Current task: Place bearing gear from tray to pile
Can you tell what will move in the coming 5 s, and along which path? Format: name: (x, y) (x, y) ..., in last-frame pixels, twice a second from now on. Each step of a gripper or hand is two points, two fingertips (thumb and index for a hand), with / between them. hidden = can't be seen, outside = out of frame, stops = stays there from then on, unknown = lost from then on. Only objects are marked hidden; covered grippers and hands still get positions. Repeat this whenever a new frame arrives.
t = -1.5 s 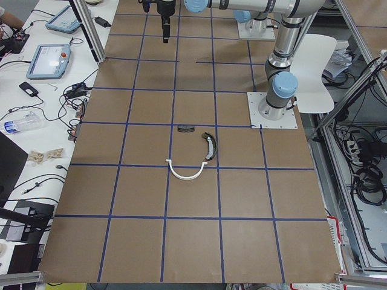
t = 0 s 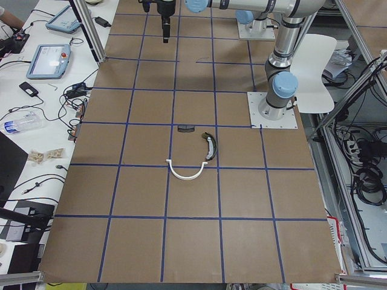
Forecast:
robot's left gripper: (166, 43)/(165, 31) (166, 43)/(165, 31) (166, 43)/(165, 31) (166, 43)/(165, 31) (166, 43)/(165, 31) (163, 46)/(162, 33) (163, 61)/(162, 49) (170, 68)/(168, 56) (179, 65)/(177, 55) (186, 66)/(184, 57) (188, 69)/(187, 60)
robot's right gripper: outside outside (165, 13)/(166, 11) (173, 34)/(173, 32) (179, 49)/(179, 47) (182, 61)/(183, 58) (187, 63)/(187, 59) (181, 43)/(182, 35) (177, 11)/(179, 5) outside outside

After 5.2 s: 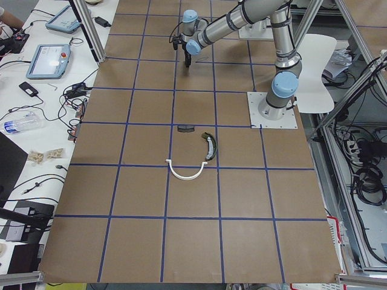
small black bearing gear: (187, 65) (180, 65) (173, 67) (175, 95) (177, 120) (180, 127) (182, 134) stops
robot's left gripper: (188, 68)/(187, 62) (185, 65)/(184, 62) (173, 68)/(173, 65) (169, 90)/(169, 86) (179, 124)/(179, 119) (182, 137)/(181, 133) (183, 139)/(182, 131) (180, 114)/(179, 101) (179, 59)/(178, 47) (182, 45)/(182, 33) (181, 47)/(181, 35)
robot's right gripper: outside outside outside outside outside outside outside outside outside (181, 5)/(182, 3) (183, 24)/(184, 22)

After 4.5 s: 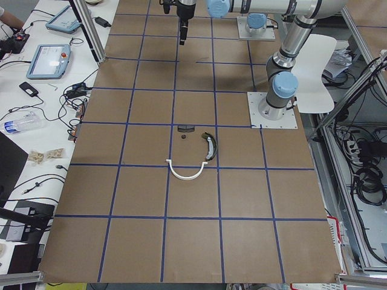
robot's left gripper: (182, 45)/(182, 34) (181, 47)/(181, 35) (181, 48)/(181, 36) (181, 49)/(181, 37) (181, 50)/(180, 39) (182, 53)/(181, 41) (186, 54)/(184, 44) (190, 63)/(189, 53) (189, 66)/(188, 57) (188, 65)/(188, 61) (186, 59)/(186, 55)
robot's right gripper: (181, 7)/(182, 5) (183, 25)/(184, 24) (187, 43)/(188, 41) (189, 59)/(190, 58) (189, 63)/(191, 59) (184, 56)/(187, 47) (180, 30)/(183, 22) (186, 9)/(189, 2) outside outside outside

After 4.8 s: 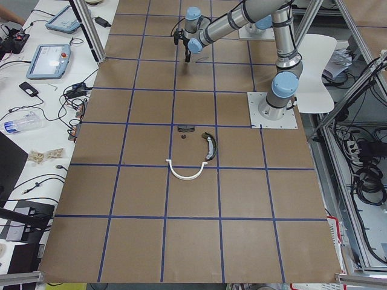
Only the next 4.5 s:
small black bearing gear: (187, 61) (181, 72) (174, 84) (174, 103) (178, 129) (182, 146) stops
operator's hand: (16, 31)/(19, 33) (11, 33)/(14, 35) (6, 35)/(9, 37) (5, 37)/(8, 39) (8, 38)/(11, 39) (11, 38)/(15, 39) (16, 35)/(20, 35) stops
robot's left gripper: (187, 62)/(187, 59) (184, 50)/(184, 47) (174, 71)/(173, 67) (174, 117)/(174, 113) (177, 140)/(176, 136) (183, 145)/(181, 140) (179, 140)/(177, 126) (172, 94)/(171, 81) (176, 54)/(174, 42) (175, 47)/(176, 35)

